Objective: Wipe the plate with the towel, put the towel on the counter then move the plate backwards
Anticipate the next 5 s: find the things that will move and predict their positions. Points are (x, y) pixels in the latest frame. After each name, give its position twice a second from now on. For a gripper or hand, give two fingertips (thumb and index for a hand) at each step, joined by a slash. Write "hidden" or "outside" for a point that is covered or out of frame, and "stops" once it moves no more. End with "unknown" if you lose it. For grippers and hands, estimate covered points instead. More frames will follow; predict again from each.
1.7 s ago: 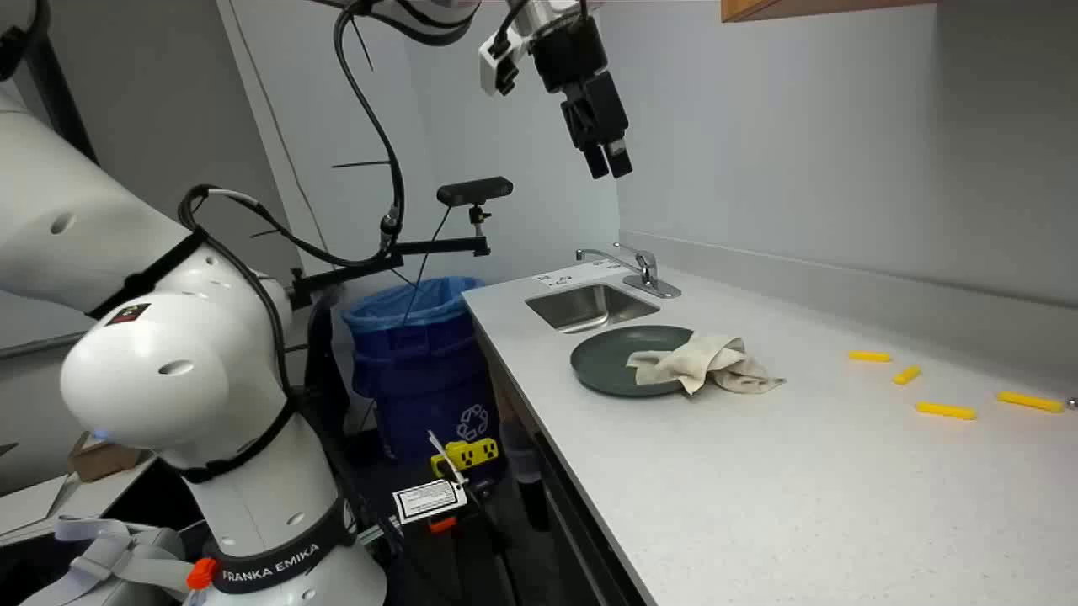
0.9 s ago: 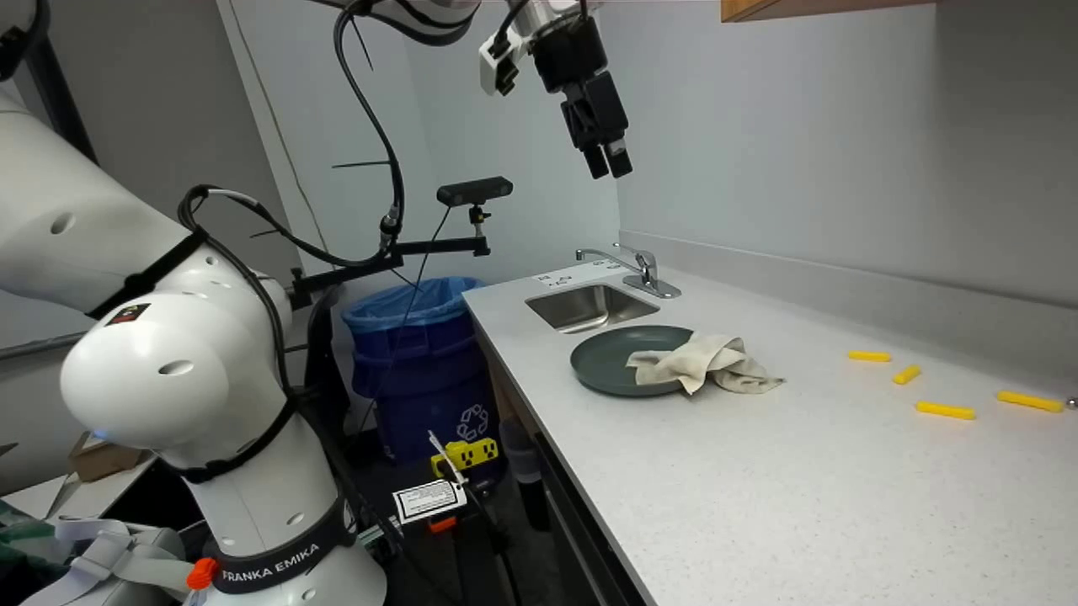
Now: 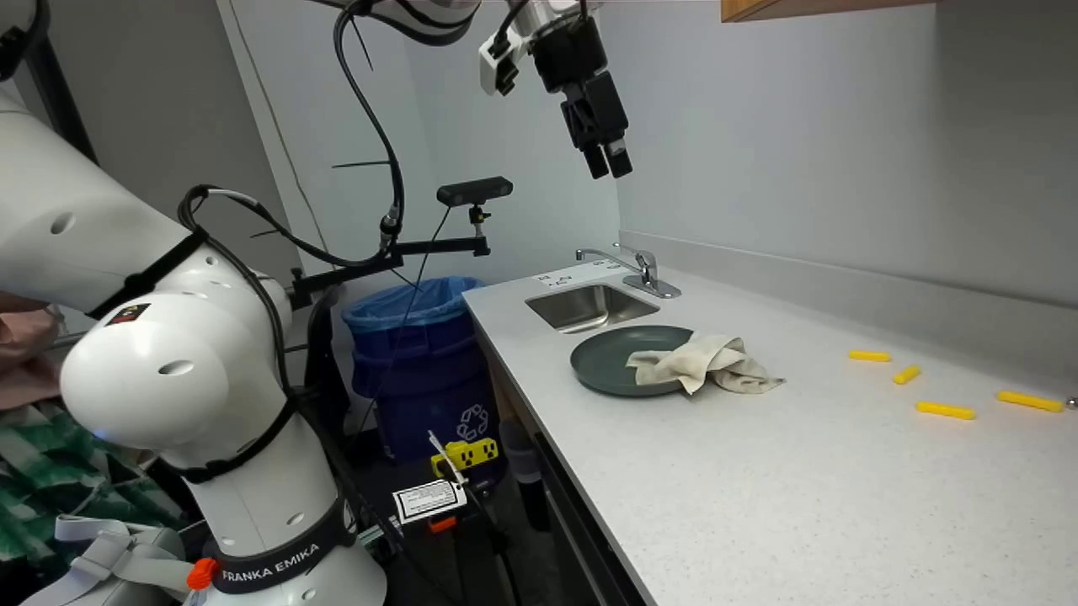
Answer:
beige towel: (702, 364) (702, 364) (702, 364) (702, 364) (702, 364) (702, 364) (702, 364) (702, 364) (702, 364) (698, 350) (693, 337)
gripper: (625, 173)/(604, 176) (625, 174)/(604, 176) (634, 189)/(612, 189) (655, 232)/(629, 227) (680, 296)/(652, 283) (694, 340)/(665, 322) (704, 349)/(674, 331) (709, 364)/(680, 344) (706, 375)/(677, 354) (695, 374)/(681, 364) (692, 342)/(691, 341)

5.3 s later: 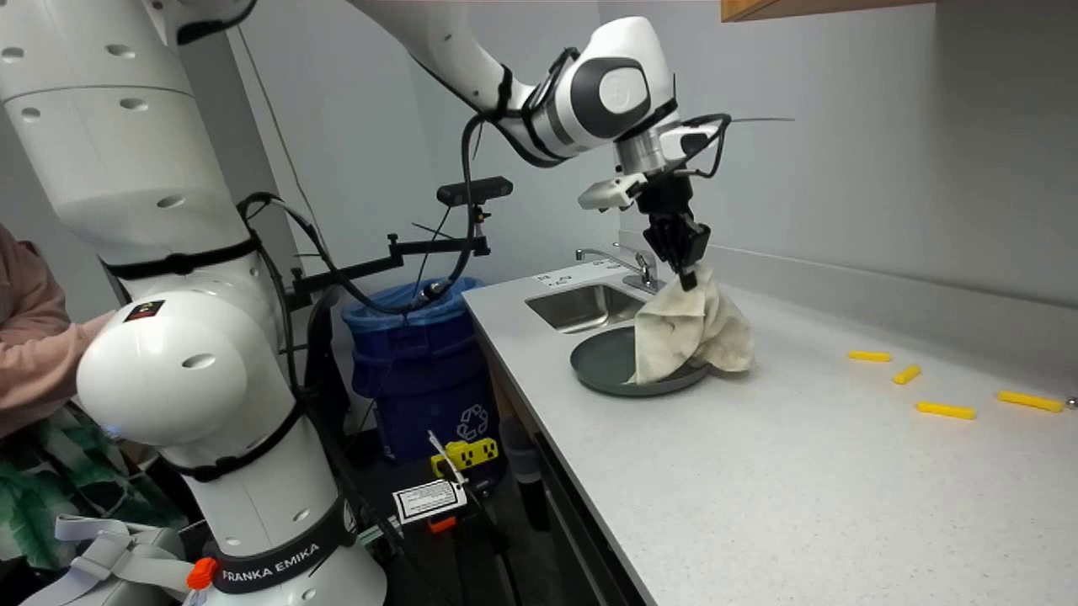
beige towel: (691, 328) (672, 305) (653, 283) (636, 265) (623, 271) (616, 282) (618, 303) (629, 316) (633, 350) stops
gripper: (690, 288)/(689, 288) (656, 208)/(655, 208) (647, 176)/(646, 176) (641, 180)/(640, 180) (626, 181)/(625, 182) (620, 203)/(620, 203) (619, 228)/(618, 229) (630, 230)/(623, 230) (643, 225)/(619, 227) stops

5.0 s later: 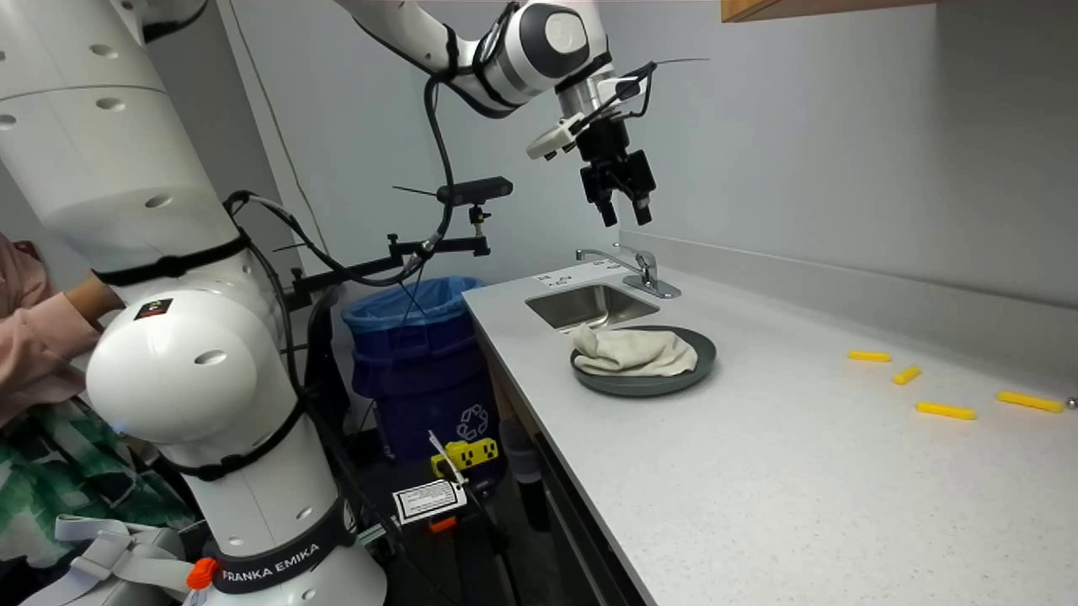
beige towel: (633, 350) (633, 350) (633, 350) (634, 350) (638, 346) (647, 342) (681, 342) (713, 350) (716, 361) (690, 362) (681, 352)
dark green plate: (643, 360) (643, 360) (643, 360) (644, 360) (645, 357) (651, 355) (678, 357) (705, 362) (715, 368) (704, 366) (686, 362)
gripper: (646, 223)/(615, 225) (643, 278)/(611, 275) (630, 328)/(600, 318) (620, 354)/(608, 349) (616, 358)/(614, 357) (627, 348)/(625, 347) (672, 346)/(670, 345) (699, 353)/(697, 353) (704, 366)/(702, 366) (660, 365)/(658, 364) (655, 349)/(654, 349)

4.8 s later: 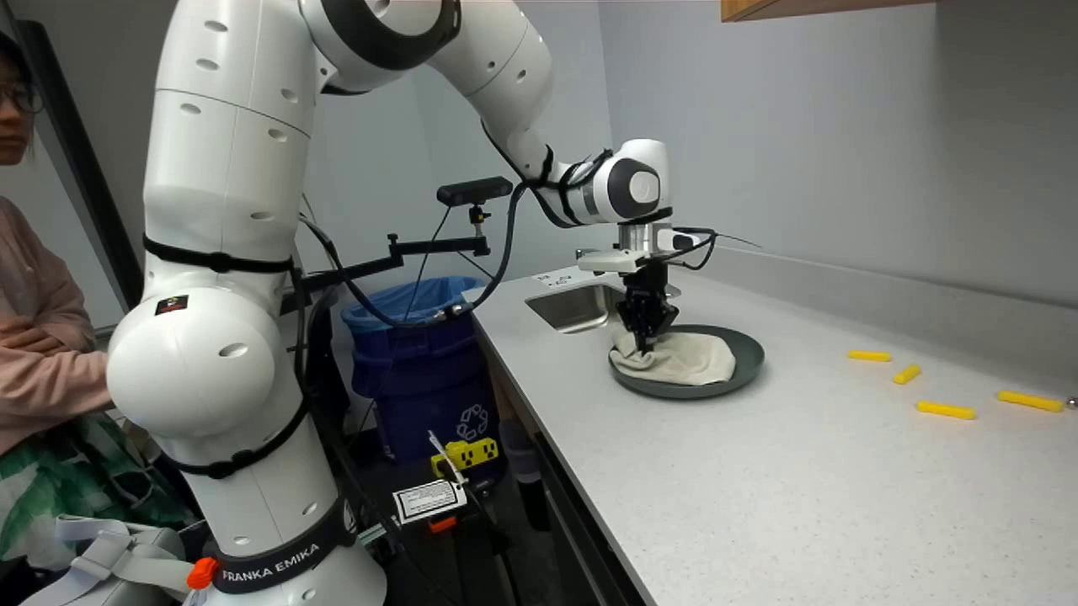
beige towel: (672, 357) (694, 345) (712, 352) (690, 356) (667, 360) (678, 346) (714, 347) (718, 354) (698, 359) stops
gripper: (648, 357)/(646, 356) (679, 338)/(677, 337) (717, 355)/(715, 355) (703, 373)/(701, 374) (648, 359)/(646, 358) (667, 335)/(665, 334) (717, 327)/(715, 327) (719, 333)/(716, 334) (681, 348)/(679, 348) (675, 351)/(663, 351) (688, 328)/(656, 328)

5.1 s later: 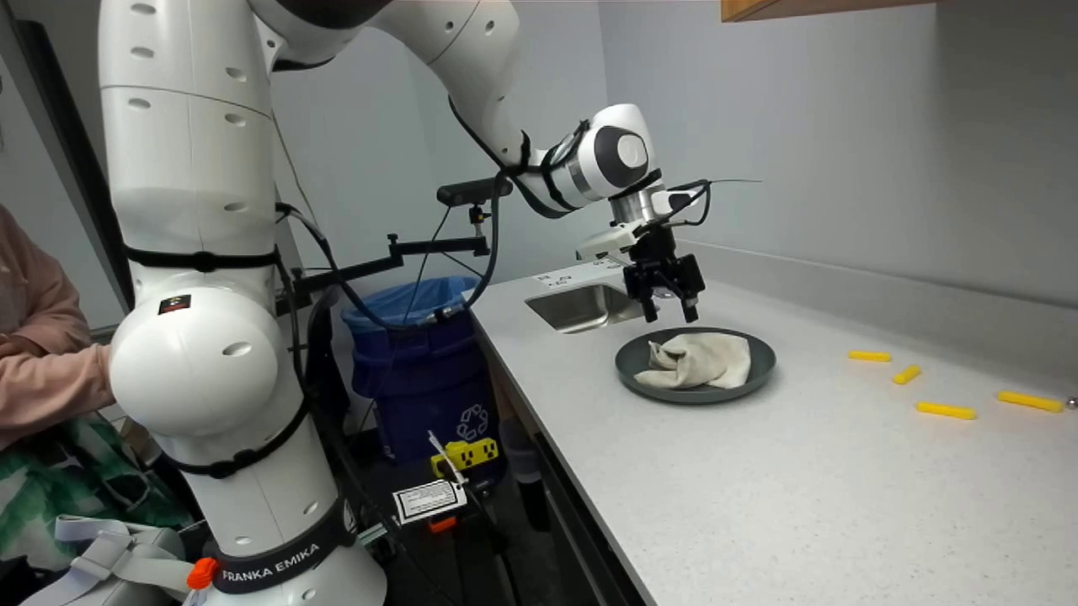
beige towel: (696, 360) (696, 360) (696, 362) (698, 360) (693, 336) (677, 285) (654, 266) (638, 284) (635, 328) stops
gripper: (692, 321)/(655, 322) (706, 336)/(668, 336) (718, 366)/(680, 361) (708, 371)/(691, 367) (705, 345)/(700, 345) (686, 275)/(682, 275) (655, 254)/(651, 254) (642, 268)/(632, 268) (644, 270)/(616, 266) (661, 284)/(628, 278) (693, 320)/(663, 311)

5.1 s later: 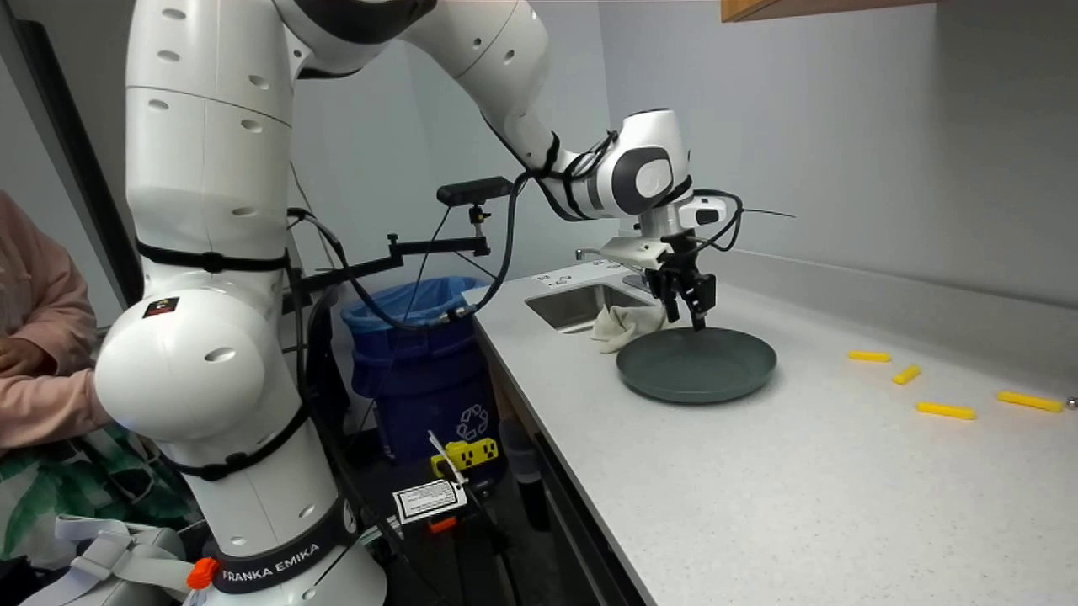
dark green plate: (696, 365) (696, 365) (697, 367) (696, 377) (693, 394) (688, 414) (682, 423) stops
operator's hand: outside outside (131, 404)/(155, 421) (111, 407)/(139, 426) (80, 418)/(112, 439) (52, 435)/(86, 457) (31, 421)/(68, 440) (16, 376)/(55, 390) (12, 292)/(52, 301) (9, 247)/(46, 254) (7, 226)/(42, 231)
gripper: (699, 328)/(674, 320) (689, 364)/(686, 362) (685, 384)/(684, 384) (685, 398)/(684, 398) (679, 418)/(679, 418) (670, 441)/(670, 441) (659, 454)/(659, 454) (657, 457)/(656, 456) (684, 454)/(684, 454) stops

